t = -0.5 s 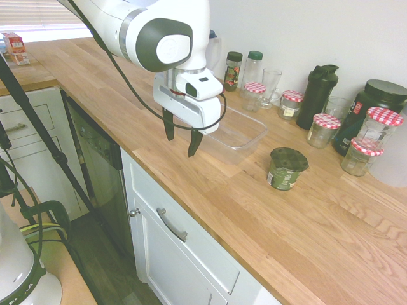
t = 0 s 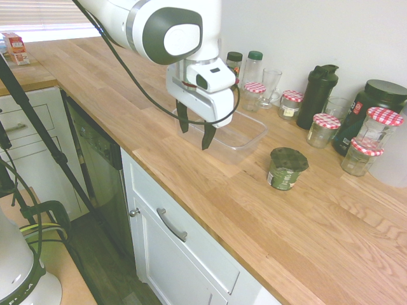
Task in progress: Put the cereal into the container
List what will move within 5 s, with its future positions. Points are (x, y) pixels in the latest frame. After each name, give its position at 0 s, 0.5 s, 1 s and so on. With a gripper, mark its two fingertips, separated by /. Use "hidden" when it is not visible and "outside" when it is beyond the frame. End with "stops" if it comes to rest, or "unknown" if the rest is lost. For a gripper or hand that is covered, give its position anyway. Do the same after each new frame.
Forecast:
green cereal cup: (286, 168) (286, 168) (286, 168) (286, 168) (286, 168) (287, 167) (276, 151) (246, 115) (241, 115) (244, 125) (243, 130)
robot gripper: (184, 133)/(203, 149) (212, 147)/(231, 166) (240, 162)/(258, 183) (261, 170)/(279, 193) (269, 166)/(286, 189) (273, 167)/(289, 189) (264, 152)/(280, 171) (234, 117)/(251, 133) (229, 118)/(245, 133) (232, 126)/(248, 142) (231, 132)/(246, 146)

